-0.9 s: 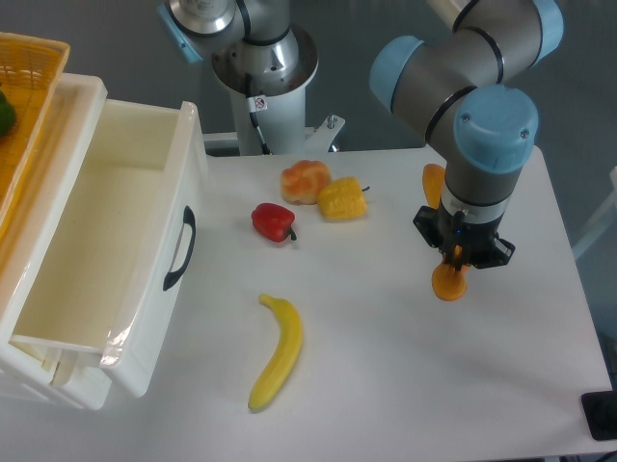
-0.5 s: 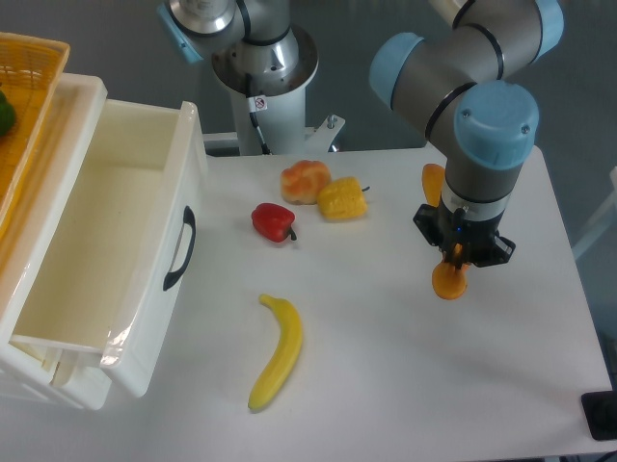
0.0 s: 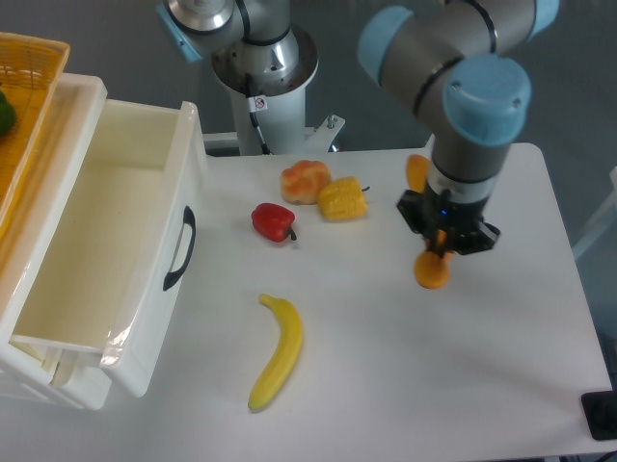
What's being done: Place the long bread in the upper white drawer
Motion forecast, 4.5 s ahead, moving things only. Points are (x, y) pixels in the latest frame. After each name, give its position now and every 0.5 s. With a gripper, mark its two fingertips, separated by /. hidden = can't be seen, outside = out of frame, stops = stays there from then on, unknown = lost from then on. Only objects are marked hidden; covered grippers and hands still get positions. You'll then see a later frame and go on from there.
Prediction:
long orange bread: (425, 221) (346, 212) (286, 185) (225, 158) (178, 145) (148, 180) (127, 200) (120, 264) (126, 266) (126, 266)
gripper: (443, 252)/(443, 252) (361, 241)/(361, 241) (262, 210)/(262, 210) (225, 171)/(225, 171) (169, 167)/(169, 167) (145, 206)/(145, 206) (140, 234)/(102, 220) (153, 234)/(86, 209) (155, 234)/(89, 208) (290, 243)/(228, 222)

